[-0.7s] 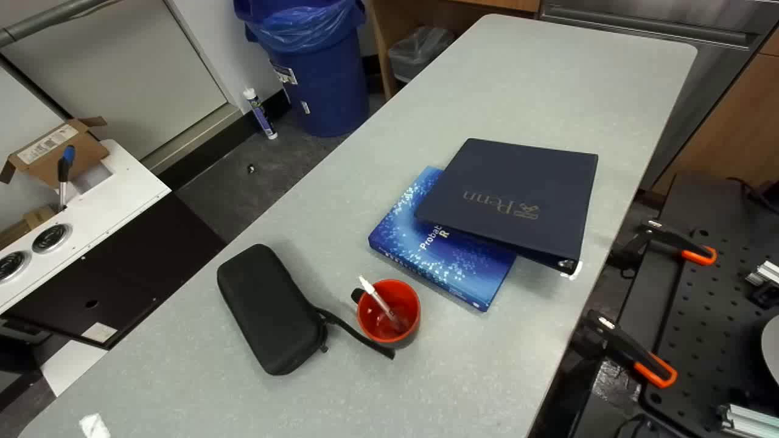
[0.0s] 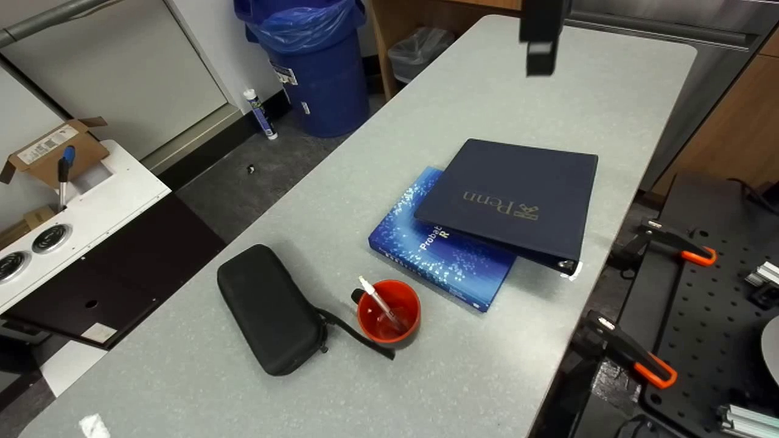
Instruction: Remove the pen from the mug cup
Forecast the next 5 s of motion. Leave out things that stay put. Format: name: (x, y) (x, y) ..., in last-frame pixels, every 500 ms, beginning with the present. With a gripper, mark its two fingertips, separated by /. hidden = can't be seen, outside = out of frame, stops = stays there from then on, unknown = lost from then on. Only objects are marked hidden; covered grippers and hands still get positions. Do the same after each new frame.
white and silver pen: (381, 302) (381, 302) (381, 302) (381, 302) (381, 302) (381, 302) (380, 302) (379, 303) (381, 300) (382, 285) (368, 245)
black robot gripper: (539, 74)/(559, 19) (506, 117)/(527, 59) (471, 159)/(495, 100) (427, 199)/(457, 146) (382, 240)/(420, 192) (353, 270)/(391, 230) (355, 280)/(382, 250) (356, 291)/(373, 271) (359, 292)/(369, 280) (361, 272)/(368, 264) (347, 229)/(354, 220)

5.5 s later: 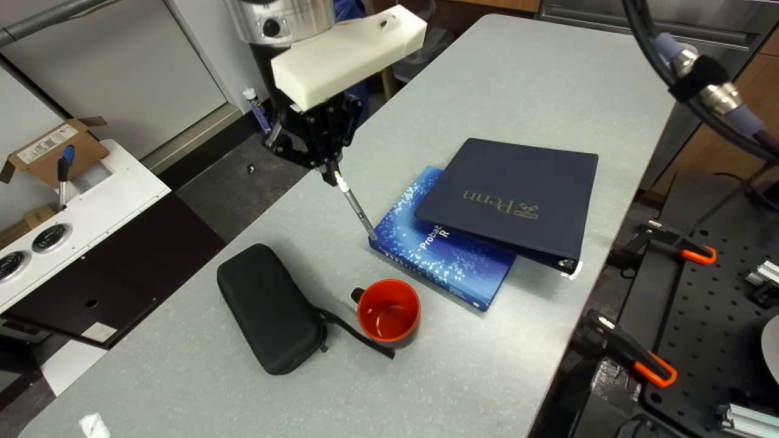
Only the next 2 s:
white and silver pen: (353, 202) (364, 226) (351, 227) (352, 232) (353, 236)
black robot gripper: (331, 183)/(338, 174) (343, 208)/(349, 201) (326, 208)/(332, 203) (311, 213)/(335, 199) (295, 217)/(338, 194)

